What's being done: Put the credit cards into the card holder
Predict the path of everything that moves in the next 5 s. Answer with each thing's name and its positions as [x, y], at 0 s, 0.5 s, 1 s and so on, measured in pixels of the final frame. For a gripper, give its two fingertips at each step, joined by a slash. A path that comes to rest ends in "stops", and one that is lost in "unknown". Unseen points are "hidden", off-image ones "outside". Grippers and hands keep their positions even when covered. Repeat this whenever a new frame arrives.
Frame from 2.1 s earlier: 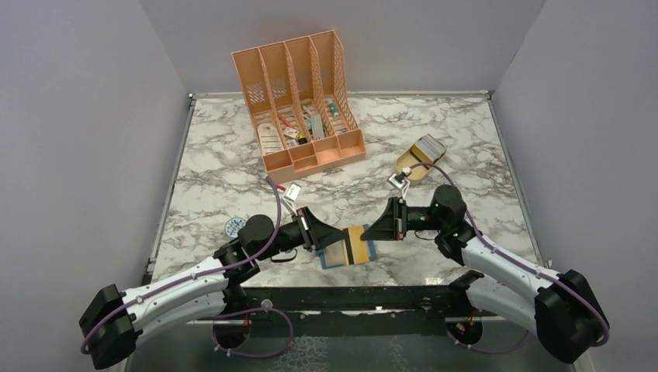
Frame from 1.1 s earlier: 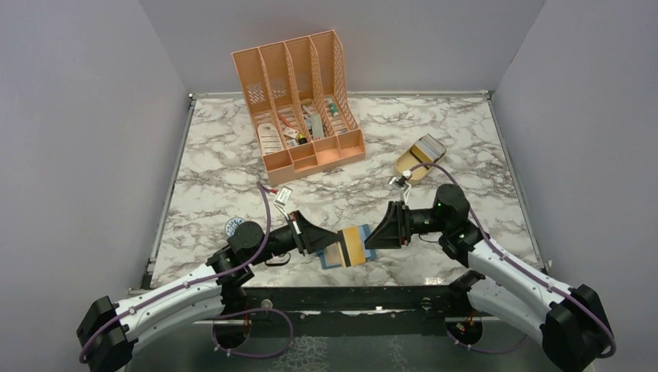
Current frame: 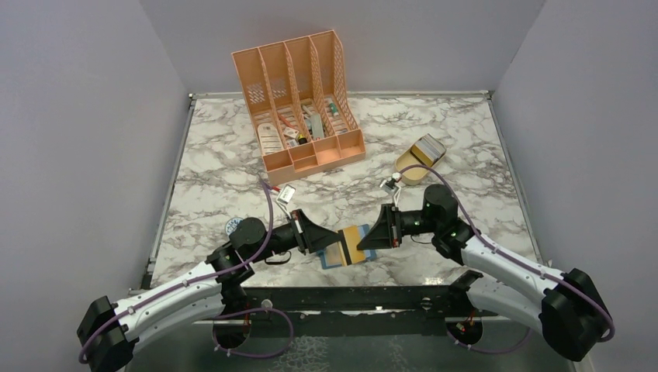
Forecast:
robot's right gripper: [358, 246]/[358, 245] [360, 246]/[360, 246] [361, 245]/[361, 245] [362, 244]/[362, 244] [361, 234]/[361, 234] stops

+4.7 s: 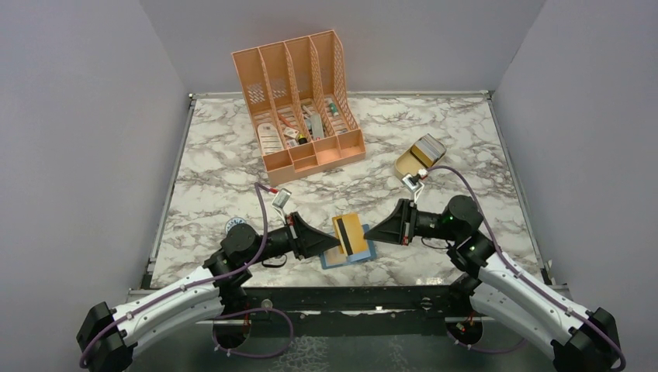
gold credit card: [349, 234] [348, 234] [345, 230] [337, 225] [325, 232] [321, 254] [319, 270] [318, 278] [322, 274] [322, 268] [308, 291]
gold credit card with black stripe: [351, 234] [350, 234] [344, 265] [338, 292] [337, 292] [337, 292] [334, 292] stops
robot's left gripper: [340, 239]/[340, 239] [339, 239]/[339, 239] [339, 236]/[339, 236] [331, 232]/[331, 232] [318, 237]/[318, 237] [315, 258]/[315, 258] [312, 277]/[312, 277] [313, 281]/[313, 281] [314, 281]/[314, 281] [319, 267]/[319, 267] [304, 289]/[304, 289]
robot's right gripper: [365, 235]/[365, 234] [363, 232]/[363, 232] [362, 235]/[362, 235] [364, 236]/[366, 236] [360, 270]/[367, 270] [346, 287]/[357, 285] [337, 287]/[350, 288] [328, 276]/[339, 279] [331, 272]/[341, 273] [337, 257]/[349, 256] [342, 277]/[354, 276]

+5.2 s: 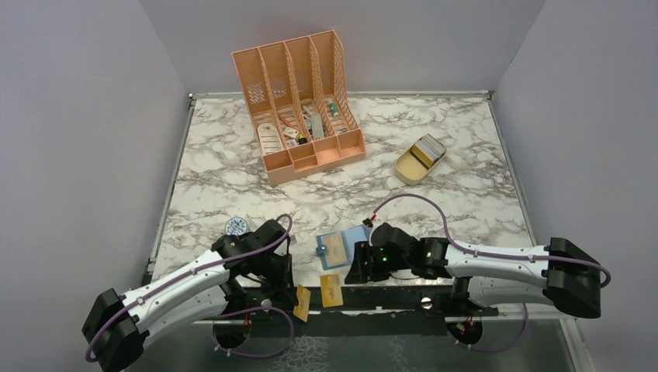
gold credit card: [301, 303] [306, 305] [311, 302] [315, 299] [320, 295] [323, 291] [324, 286] [325, 284] [326, 282] [329, 279] [331, 277]
robot's left gripper: [298, 303]/[298, 303] [301, 305]/[301, 305] [306, 302]/[306, 302] [308, 300]/[308, 300] [315, 293]/[315, 293] [318, 290]/[318, 290] [321, 286]/[321, 286] [323, 283]/[323, 283] [324, 282]/[324, 282] [326, 280]/[326, 280] [330, 279]/[330, 279]
robot's right gripper: [346, 281]/[357, 279] [343, 285]/[354, 284] [339, 285]/[350, 284] [334, 284]/[344, 285] [334, 283]/[343, 285] [330, 284]/[340, 282] stops

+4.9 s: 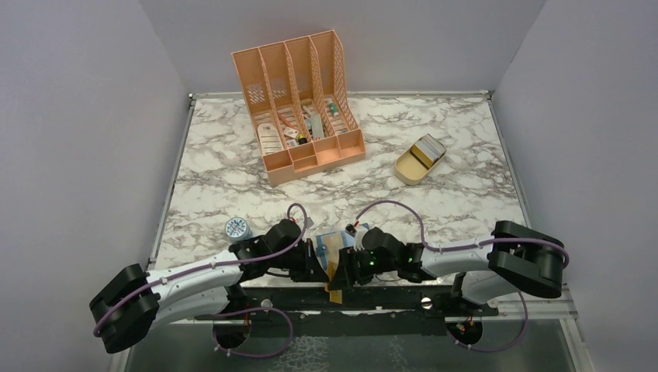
gold credit card: [330, 277] [333, 275] [334, 272] [334, 269] [335, 264] [332, 254] [326, 239] [319, 229] [324, 231] [333, 240] [335, 239]
gold credit card with black stripe: [336, 288] [335, 289] [335, 287] [336, 281] [337, 276] [337, 266] [339, 260] stops
blue card holder: [345, 247] [345, 246] [345, 245] [345, 243] [345, 240] [344, 236] [343, 233] stops
robot's left gripper: [329, 279]/[329, 279] [331, 279]/[331, 279] [332, 277]/[332, 277] [331, 273]/[331, 273] [332, 269]/[332, 269] [329, 259]/[329, 259] [325, 241]/[325, 241] [311, 233]/[311, 233] [318, 232]/[318, 232] [325, 244]/[325, 244] [327, 245]/[327, 245]
robot's right gripper: [329, 286]/[340, 283] [328, 289]/[340, 285] [329, 285]/[341, 281] [329, 279]/[341, 275] [330, 276]/[342, 272] [331, 261]/[344, 256] [334, 255]/[348, 250] [334, 253]/[348, 248] [336, 244]/[348, 241] [338, 246]/[346, 245] [344, 247]/[345, 247]

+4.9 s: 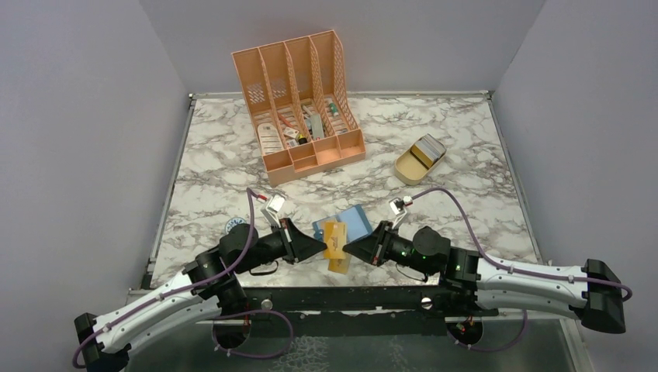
gold credit card: [335, 240] [333, 233] [337, 221] [351, 222] [361, 240] [353, 229] [344, 214] [342, 212] [342, 217] [343, 220] [343, 223]
robot's left gripper: [326, 245]/[326, 245] [322, 246]/[328, 246] [309, 247]/[319, 245] [316, 253]/[329, 253] [322, 258]/[334, 258] [322, 240]/[332, 240] [313, 229]/[318, 228] stops
robot's right gripper: [344, 247]/[344, 247] [343, 246]/[344, 246] [343, 232]/[343, 231] [355, 226]/[356, 225] [370, 245]/[371, 245] [361, 234]/[362, 234] [351, 216]/[352, 215] [348, 216]/[349, 216] [351, 221]/[351, 221] [353, 225]/[353, 224] [352, 226]/[352, 226]

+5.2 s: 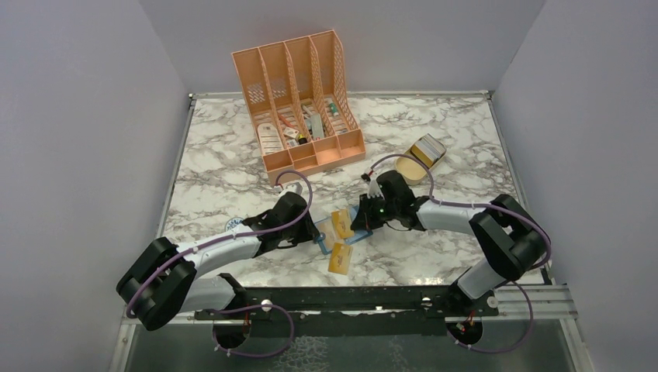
gold credit card: [342, 224] [343, 227] [342, 228] [342, 228] [342, 229] [340, 231] [338, 232] [337, 233] stops
robot's right gripper: [352, 227]/[352, 227] [353, 229]/[354, 229] [353, 230]/[354, 230] [354, 230]/[355, 230] [351, 232]/[352, 232] [345, 232]/[351, 230] [342, 230]/[349, 228] [338, 231]/[344, 229] [336, 232]/[340, 232] [336, 234]/[342, 233] [348, 242]/[358, 241]

